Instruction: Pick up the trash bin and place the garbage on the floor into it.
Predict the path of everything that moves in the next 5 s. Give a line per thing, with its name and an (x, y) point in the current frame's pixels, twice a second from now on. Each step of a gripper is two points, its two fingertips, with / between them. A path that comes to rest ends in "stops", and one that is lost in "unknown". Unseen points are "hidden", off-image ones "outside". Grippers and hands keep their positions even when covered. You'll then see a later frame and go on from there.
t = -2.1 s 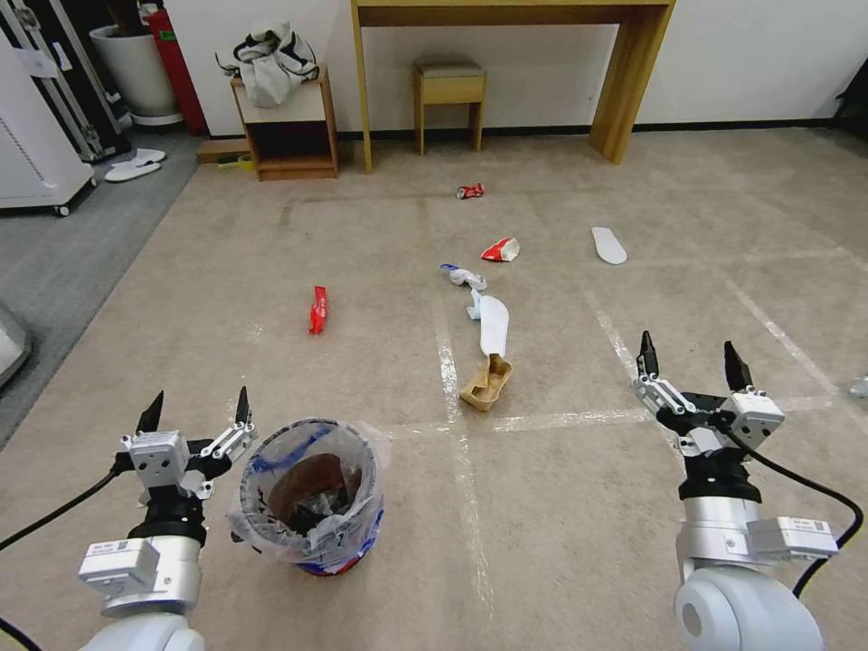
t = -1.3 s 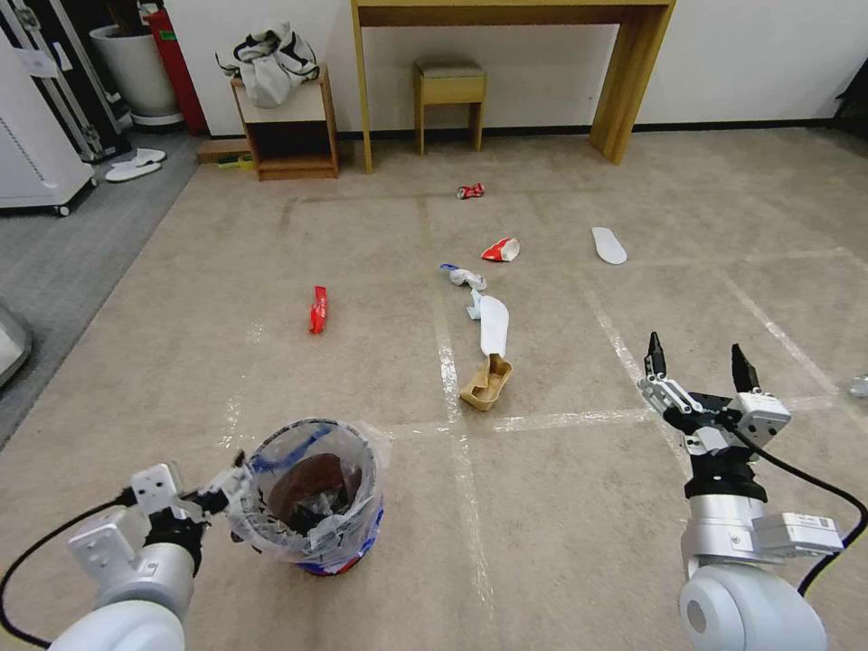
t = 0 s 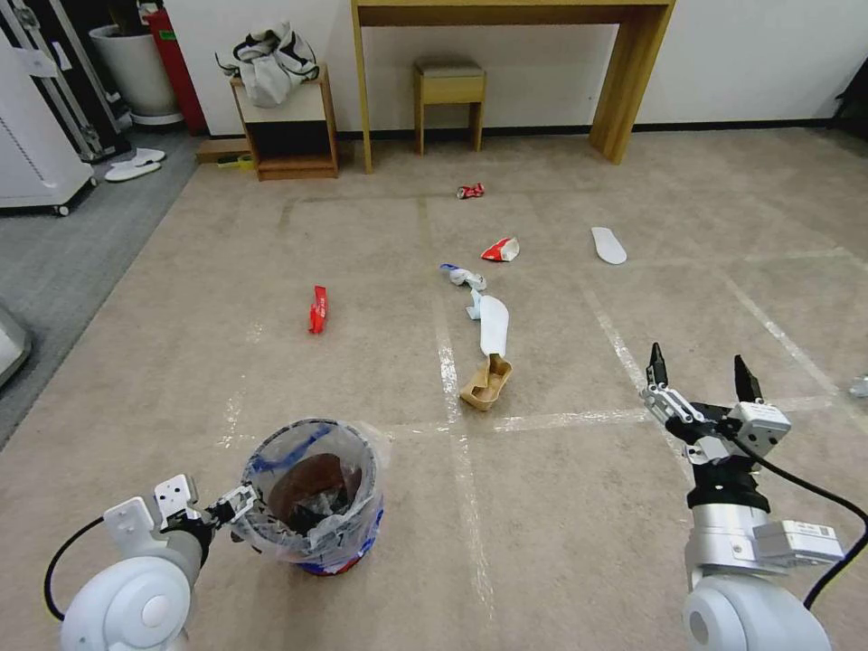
trash bin with plastic liner: (312, 498) (312, 498) (313, 498) (322, 493) (324, 493) (327, 498) (330, 508) (311, 481) (303, 463) (299, 451) (298, 446)
robot's left gripper: (193, 514)/(252, 484) (203, 527)/(260, 497) (216, 534)/(272, 505) (238, 529)/(292, 502) (261, 521)/(290, 506) (279, 514)/(280, 514) (280, 510)/(281, 510) (251, 479)/(251, 479) (243, 461)/(243, 461) stops
robot's right gripper: (741, 361)/(659, 347) (740, 359)/(659, 345) (739, 358)/(658, 344) (739, 356)/(659, 341) (737, 356)/(657, 341) (737, 356)/(657, 342) (742, 356)/(661, 342) (748, 354)/(666, 340) (762, 349)/(679, 335) (763, 354)/(682, 336) (760, 358)/(683, 338)

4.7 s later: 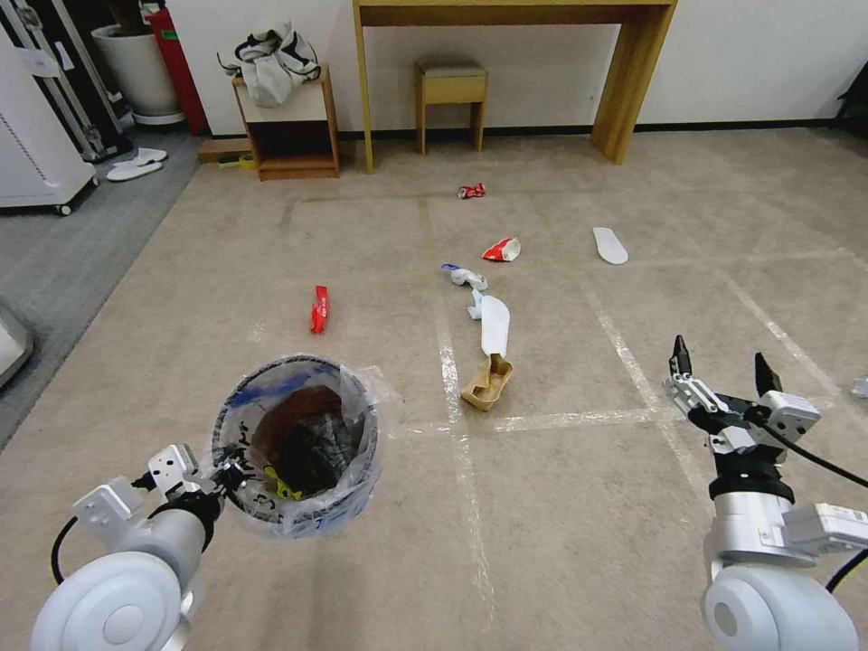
trash bin with plastic liner: (297, 446) (298, 446) (294, 446) (286, 445) (281, 444) (277, 444) (274, 444) (275, 446) (274, 446) (272, 448) (269, 454)
brown paper bag: (487, 384) (487, 384) (487, 384) (487, 384) (492, 408) (499, 440) (505, 479) (506, 488) stops
robot's left gripper: (241, 456)/(241, 455) (243, 457)/(243, 457) (241, 458)/(241, 458) (230, 456)/(230, 455) (225, 454)/(225, 454) (221, 455)/(221, 455) (219, 456)/(219, 456) (220, 458)/(220, 458) (220, 457)/(221, 457) (217, 460)/(217, 460) (217, 469)/(217, 469)
robot's right gripper: (761, 359)/(682, 340) (759, 356)/(684, 335) (776, 348)/(701, 325) (760, 341)/(688, 320) (763, 342)/(690, 321) (764, 341)/(690, 320) (764, 340)/(690, 320) (768, 338)/(693, 318) (770, 334)/(695, 315) (767, 330)/(692, 312) (759, 342)/(690, 317)

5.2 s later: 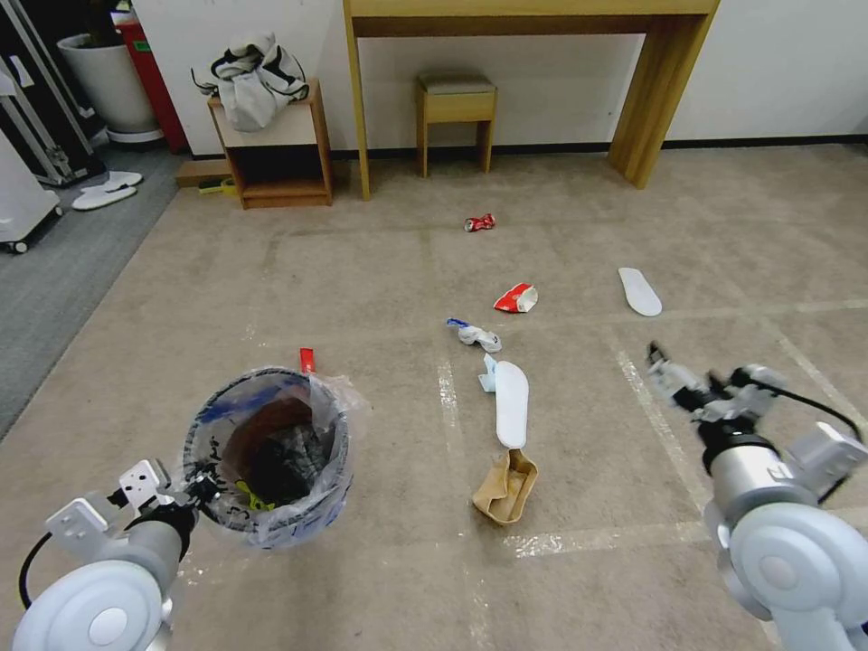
trash bin with plastic liner: (269, 457) (260, 464) (259, 464) (256, 464) (257, 464) (255, 465) (252, 465) (250, 465) (245, 465) stops
robot's left gripper: (212, 471)/(212, 471) (204, 477)/(204, 477) (203, 478)/(203, 477) (198, 477)/(199, 477) (201, 478)/(202, 478) (201, 480)/(201, 480) (199, 481)/(199, 481) (194, 480)/(195, 480) (190, 481)/(190, 480) stops
robot's right gripper: (704, 381)/(648, 350) (656, 446)/(605, 413) (638, 474)/(587, 443) (601, 517)/(550, 488) (589, 525)/(541, 495) (564, 517)/(519, 488) (542, 495)/(499, 469) (531, 493)/(491, 467) (520, 494)/(481, 469) (520, 490)/(481, 467) (517, 486)/(479, 463)

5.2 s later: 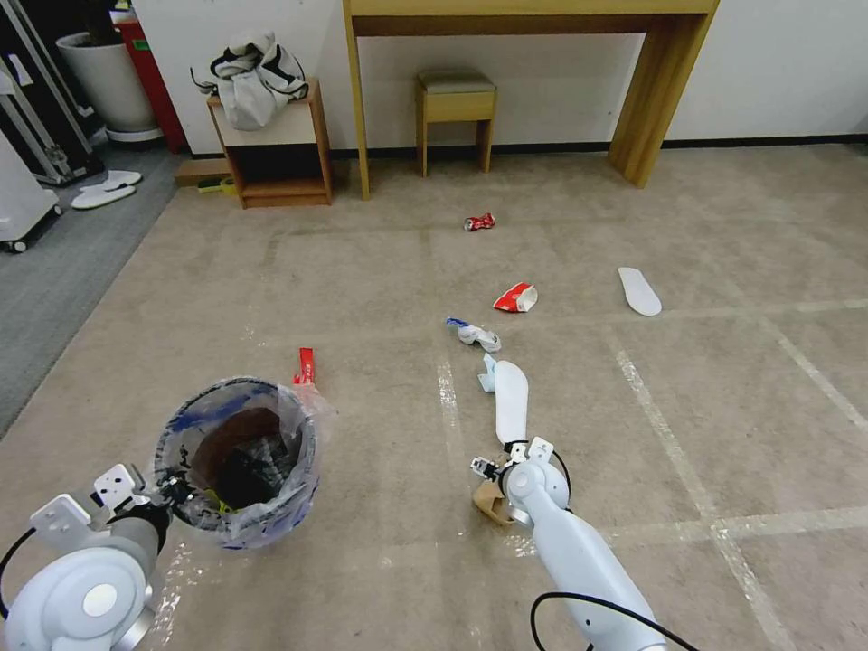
trash bin with plastic liner: (237, 462) (237, 462) (240, 464) (245, 461) (251, 458) (260, 460) (265, 462) (271, 460) (277, 456) (294, 438) (311, 431)
brown paper bag: (506, 488) (500, 486) (503, 486) (516, 462) (532, 432) (523, 402) (498, 386) (491, 378) (481, 370) (478, 362) (441, 344)
robot's left gripper: (182, 479)/(183, 478) (182, 479)/(182, 479) (184, 480)/(184, 480) (188, 478)/(188, 478) (194, 473)/(194, 473) (205, 473)/(205, 473) (212, 475)/(213, 475) (224, 475)/(224, 475) (226, 468)/(226, 468) (240, 447)/(240, 447) (265, 436)/(265, 436)
robot's right gripper: (513, 484)/(477, 463) (505, 474)/(487, 464) (505, 469)/(500, 466) (511, 471)/(511, 471) (534, 428)/(534, 428) (532, 367)/(532, 367) (496, 349)/(496, 349) (503, 350)/(503, 350) (477, 336)/(477, 336) (478, 330)/(478, 330) (440, 308)/(440, 308)

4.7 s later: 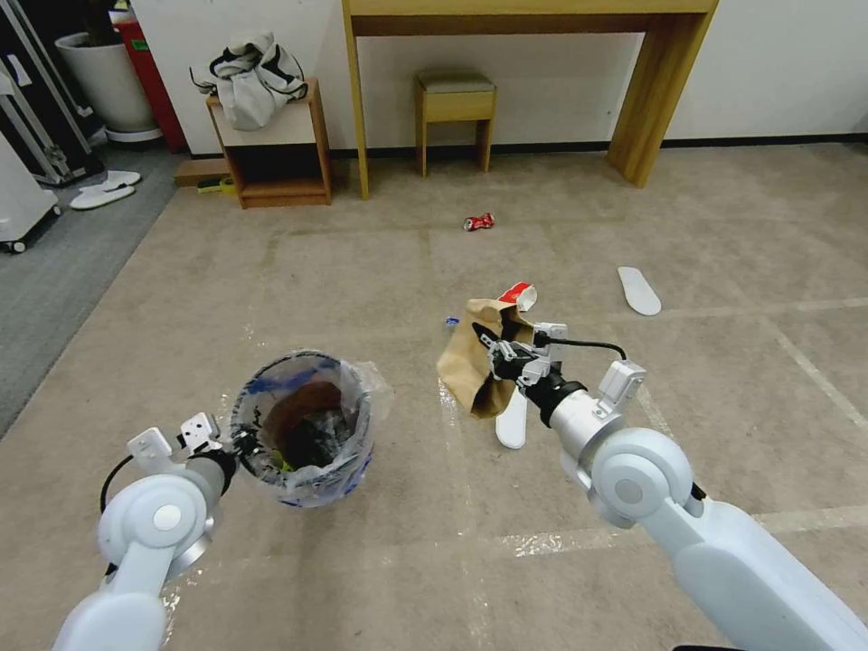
brown paper bag: (481, 358) (414, 335) (350, 388) (315, 421) (301, 426) (305, 419) (320, 420) (325, 431) (321, 440) (325, 444) (327, 445)
robot's left gripper: (253, 436)/(254, 436) (268, 438)/(268, 437) (271, 438)/(271, 438) (276, 434)/(276, 434) (274, 432)/(275, 432) (269, 434)/(269, 434) stops
robot's right gripper: (479, 325)/(479, 325) (399, 300)/(399, 300) (328, 345)/(327, 345) (306, 395)/(306, 395) (286, 396)/(286, 396) (291, 391)/(291, 391) (308, 391)/(307, 391) (315, 411)/(315, 411) (314, 408)/(304, 412) (321, 391)/(283, 409) (331, 347)/(276, 367)

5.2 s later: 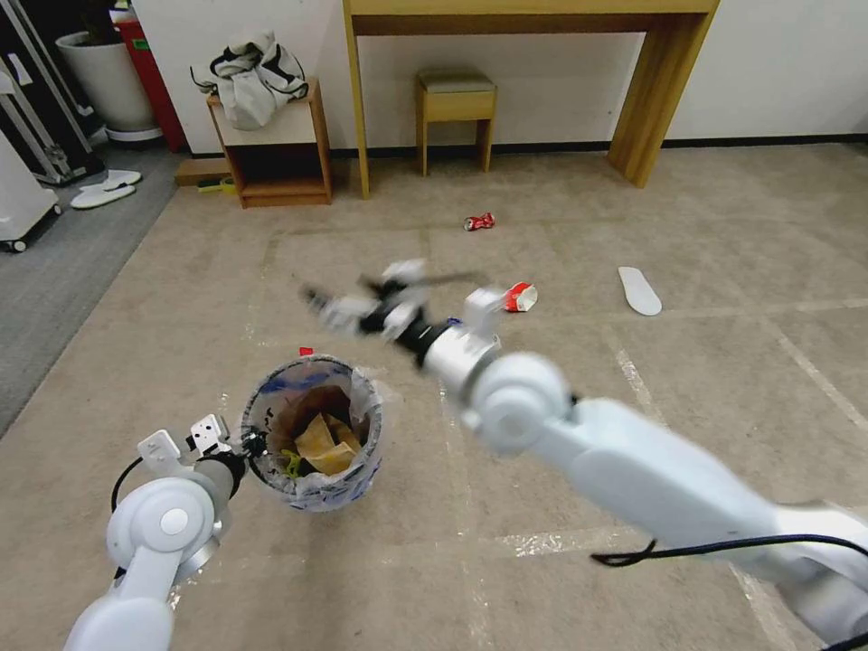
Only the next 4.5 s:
trash bin with plastic liner: (313, 433) (294, 438) (274, 444) (264, 447) stops
brown paper bag: (327, 445) (308, 450) (288, 455) (278, 457) (277, 455) stops
robot's left gripper: (264, 436)/(264, 436) (226, 447)/(226, 447) (216, 454)/(216, 454) (207, 453)/(207, 453) (205, 452)/(205, 452) stops
robot's right gripper: (358, 287)/(301, 297) (653, 134)/(595, 125) (808, 209)/(728, 205) (748, 296)/(666, 302) (713, 342)/(632, 343) (709, 339)/(630, 339) (707, 338)/(628, 338) stops

